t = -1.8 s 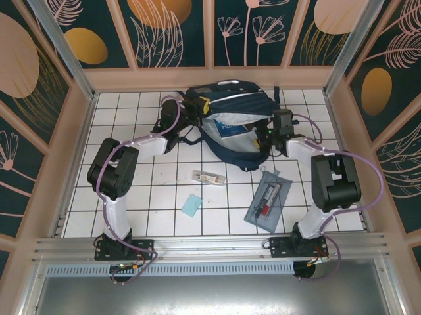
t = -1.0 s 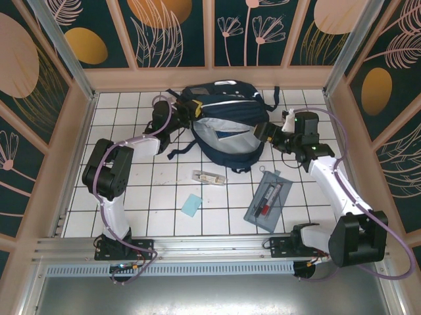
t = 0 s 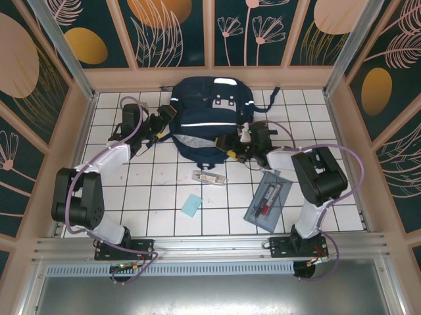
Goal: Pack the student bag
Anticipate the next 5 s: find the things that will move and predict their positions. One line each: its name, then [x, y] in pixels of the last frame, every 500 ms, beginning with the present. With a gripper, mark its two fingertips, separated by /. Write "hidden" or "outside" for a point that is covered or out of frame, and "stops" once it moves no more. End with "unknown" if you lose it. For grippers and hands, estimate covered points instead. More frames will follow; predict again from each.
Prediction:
navy blue backpack: [212, 119] [206, 119] [200, 119] [199, 119] [209, 118] [207, 116] [201, 114] [196, 112] [198, 110] stops
robot's left gripper: [164, 130]/[174, 114] [157, 132]/[168, 116] [175, 144]/[183, 128] [175, 149]/[183, 132] [178, 143]/[189, 127] [167, 117]/[182, 106] [181, 127]/[194, 122] [201, 149]/[217, 145] [207, 133]/[222, 130] [206, 130]/[216, 130] [210, 134]/[211, 134]
robot's right gripper: [223, 142]/[237, 151] [194, 135]/[210, 141] [244, 112]/[260, 121] [243, 120]/[248, 123] [248, 119]/[248, 120] [239, 136]/[239, 136] [230, 123]/[230, 123] [228, 119]/[228, 119] [232, 117]/[232, 117] [230, 117]/[230, 118] [234, 118]/[234, 118]

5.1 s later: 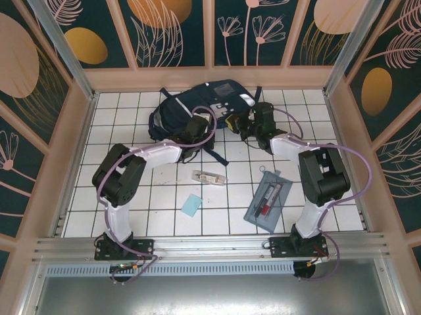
navy blue backpack: [201, 111] [207, 111] [216, 112] [228, 112] [231, 114] [234, 116] [235, 117] [229, 117] [224, 116] [228, 115] [228, 120]
robot's left gripper: [209, 137]/[209, 137] [193, 148]/[193, 148] [188, 149]/[188, 149] [213, 144]/[213, 144] [234, 145]/[234, 145] [229, 151]/[229, 151] [200, 143]/[200, 143] [202, 146]/[202, 145] [221, 145]/[222, 145] [247, 136]/[247, 136] [249, 130]/[250, 130]
robot's right gripper: [237, 119]/[237, 119] [246, 123]/[246, 123] [257, 124]/[257, 124] [260, 112]/[269, 130] [243, 126]/[249, 142] [244, 135]/[244, 136] [257, 140]/[257, 141] [260, 134]/[261, 135] [264, 124]/[272, 130] [269, 112]/[281, 129] [258, 129]/[264, 143]

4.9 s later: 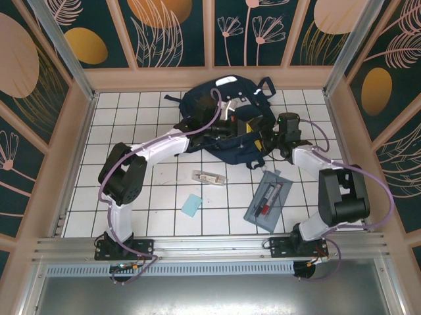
robot's left gripper: [249, 132]/[249, 132] [239, 136]/[246, 135] [234, 136]/[244, 134] [234, 142]/[244, 141] [234, 143]/[246, 141] [236, 142]/[247, 144] [235, 146]/[241, 148] [237, 143]/[238, 144] [211, 143]/[211, 143] [197, 135]/[198, 135] [213, 135]/[213, 134]
robot's right gripper: [259, 126]/[266, 142] [263, 126]/[271, 142] [266, 139]/[277, 155] [264, 144]/[269, 153] [263, 145]/[267, 151] [260, 144]/[263, 150] [260, 145]/[263, 150] [261, 147]/[261, 147] [260, 148]/[260, 148] [262, 145]/[262, 145] [269, 127]/[278, 140]

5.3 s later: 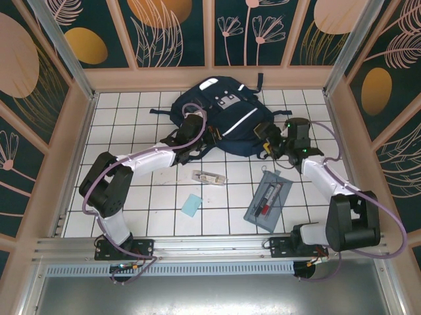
navy blue backpack: [223, 116] [222, 117] [222, 117] [222, 117] [223, 117] [221, 118] [218, 119] [218, 121] [218, 121] [214, 122] [208, 122]
robot's left gripper: [214, 134]/[215, 134] [211, 139]/[212, 139] [200, 137]/[200, 137] [170, 129]/[171, 128] [175, 128]/[186, 123] [209, 134]/[219, 128] [201, 135]/[212, 128] [178, 117]/[193, 111] [179, 145]/[192, 137] [183, 146]/[196, 137] [167, 131]/[183, 123]
robot's right gripper: [267, 131]/[275, 146] [251, 142]/[255, 152] [252, 147]/[252, 147] [253, 148]/[253, 148] [250, 129]/[259, 141] [273, 125]/[282, 133] [254, 143]/[258, 145] [236, 140]/[244, 145] [260, 130]/[267, 135] [249, 132]/[253, 134] [238, 122]/[244, 125]

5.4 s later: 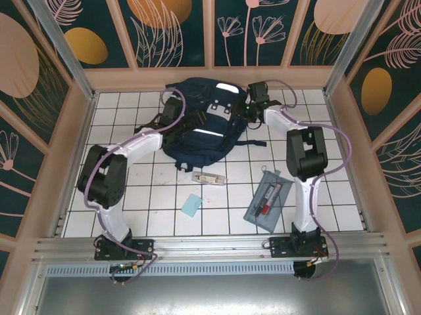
navy blue backpack: [203, 122] [204, 122] [205, 121] [206, 120] [207, 119] [207, 119] [209, 121] [213, 124] [218, 127] stops
robot's left gripper: [185, 126]/[200, 119] [194, 136]/[208, 128] [195, 135]/[208, 127] [197, 132]/[209, 123] [197, 131]/[209, 122] [197, 131]/[210, 123] [197, 131]/[210, 123] [197, 131]/[210, 122] [198, 122]/[209, 113] [192, 121]/[207, 115] [199, 161]/[213, 157]
robot's right gripper: [243, 111]/[249, 114] [244, 117]/[248, 119] [247, 121]/[247, 121] [243, 136]/[243, 136] [240, 125]/[251, 126] [243, 129]/[247, 130] [242, 136]/[251, 136] [244, 137]/[244, 137] [223, 156]/[224, 156] [231, 144]/[243, 148] [249, 149]/[260, 155]

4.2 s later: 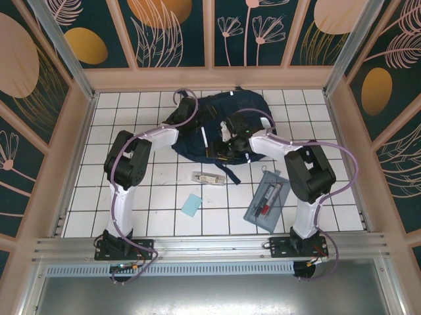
navy blue backpack: [220, 128] [220, 128] [220, 128] [220, 128] [220, 128] [221, 126] [221, 122] [226, 121] [231, 121] stops
robot's left gripper: [198, 122]/[211, 113] [191, 129]/[207, 124] [203, 161]/[216, 158] [205, 160]/[211, 160] [208, 160]/[208, 160] [203, 156]/[203, 156] [196, 150]/[196, 150] [216, 142]/[216, 142] [231, 139]/[231, 138] [225, 144]/[225, 144] [203, 124]/[203, 124]
robot's right gripper: [219, 154]/[228, 155] [246, 146]/[257, 152] [249, 150]/[260, 156] [249, 149]/[259, 155] [249, 150]/[259, 156] [258, 149]/[267, 156] [265, 135]/[274, 142] [254, 123]/[263, 132] [245, 130]/[250, 141] [244, 135]/[244, 135] [248, 138]/[248, 138]

